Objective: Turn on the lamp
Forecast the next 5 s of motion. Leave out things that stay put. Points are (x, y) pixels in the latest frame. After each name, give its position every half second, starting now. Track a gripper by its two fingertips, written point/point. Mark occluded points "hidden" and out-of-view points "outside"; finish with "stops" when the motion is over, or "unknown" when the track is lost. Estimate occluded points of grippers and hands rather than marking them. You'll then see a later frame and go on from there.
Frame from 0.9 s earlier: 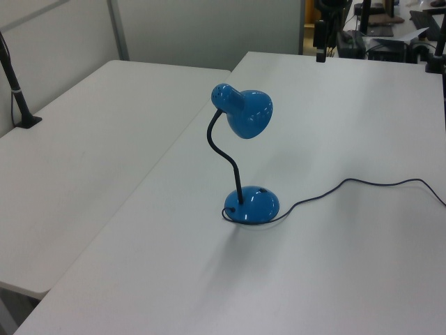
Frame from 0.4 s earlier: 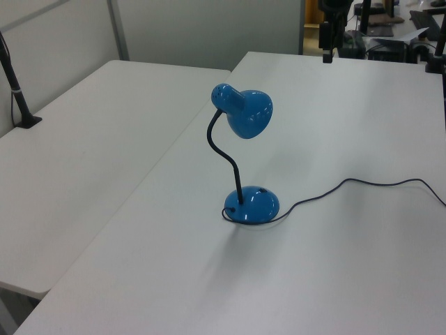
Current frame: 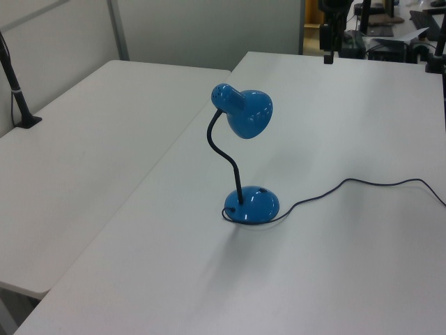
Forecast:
gripper: (337, 51)/(329, 63) (333, 60)/(333, 61) (320, 74)/(320, 74) (292, 138)/(292, 138) (272, 168)/(272, 168) (264, 184)/(264, 184) (259, 189)/(259, 189) (259, 189)/(259, 189) (254, 190)/(255, 191) (275, 168)/(275, 168) (318, 116)/(318, 116)

